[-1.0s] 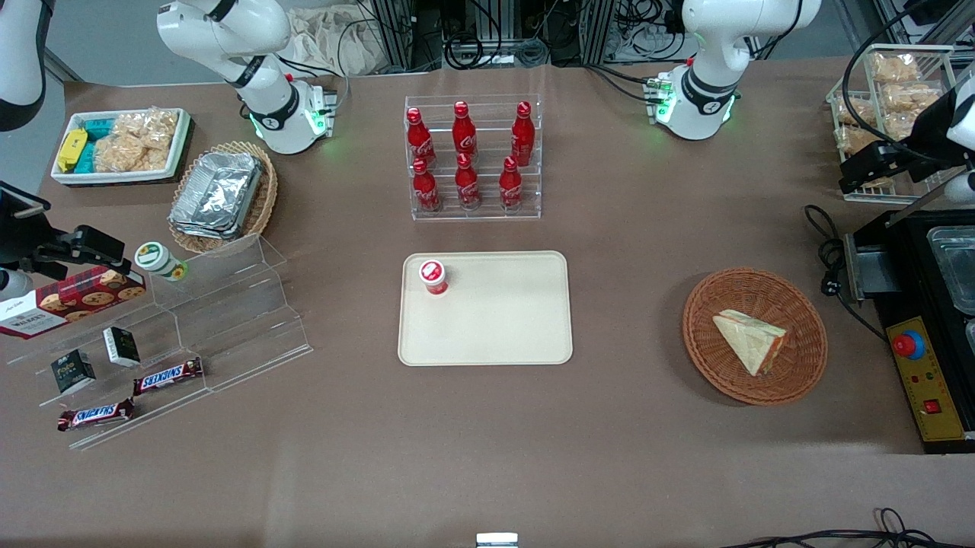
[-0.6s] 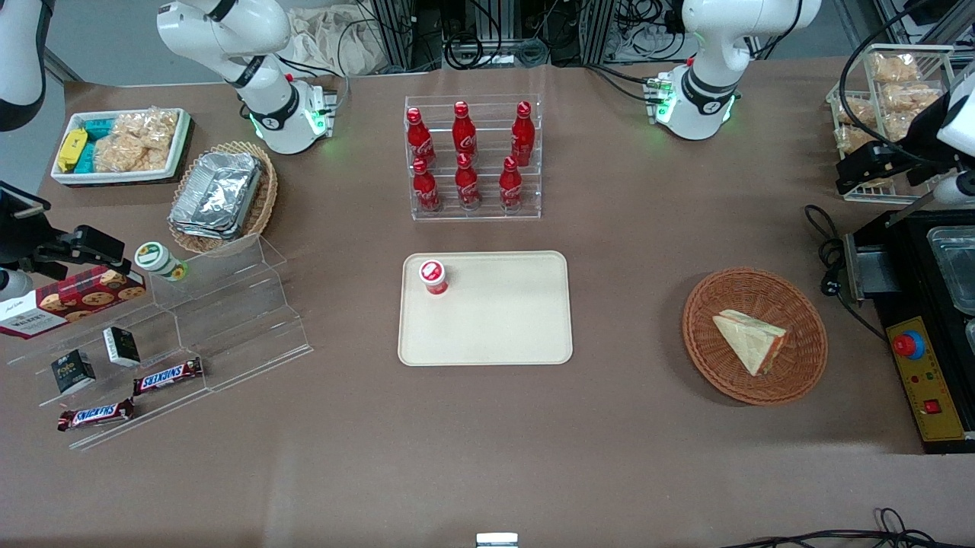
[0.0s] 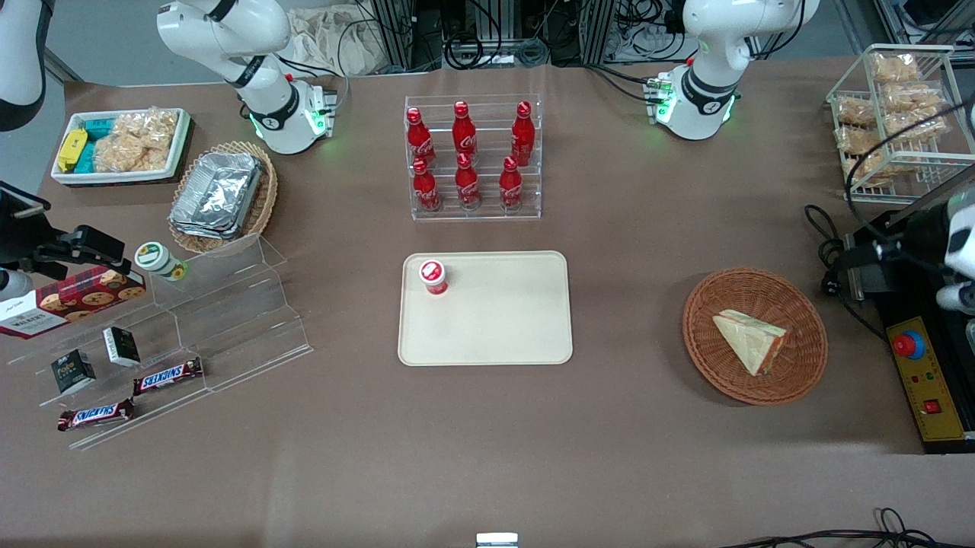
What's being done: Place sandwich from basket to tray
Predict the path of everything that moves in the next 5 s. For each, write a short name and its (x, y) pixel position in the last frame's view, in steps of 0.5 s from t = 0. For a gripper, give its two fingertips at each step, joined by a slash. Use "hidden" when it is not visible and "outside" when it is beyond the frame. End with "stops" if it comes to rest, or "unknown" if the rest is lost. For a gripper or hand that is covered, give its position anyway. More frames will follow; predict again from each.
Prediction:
wrapped triangular sandwich: (751, 338) (751, 338) (751, 338) (751, 338) (765, 333) (786, 262) (684, 231) (603, 283) (559, 304) (550, 304) hidden
gripper: (842, 273)/(891, 260) (794, 337)/(832, 320) (760, 361)/(793, 345) (756, 362)/(775, 352) (782, 351)/(788, 348) (802, 280)/(811, 277) (695, 248)/(704, 244) (608, 304)/(615, 300) (554, 320)/(560, 317) (540, 328)/(560, 318) (577, 350)/(613, 320)

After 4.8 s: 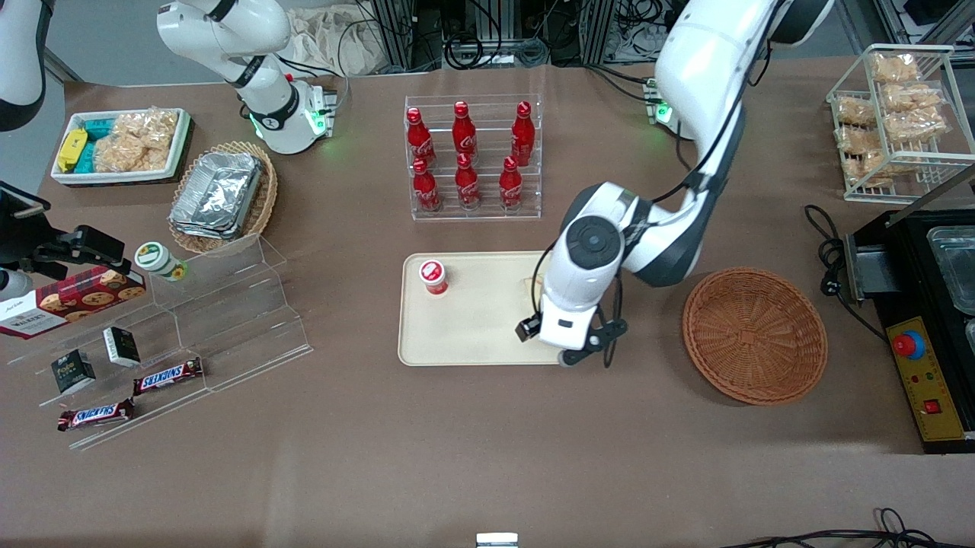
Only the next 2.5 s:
gripper: (536, 343)/(570, 322) (652, 352)/(684, 315) (752, 344)/(788, 307) (813, 288)/(864, 270) (829, 226)/(888, 218) (817, 211)/(876, 203)

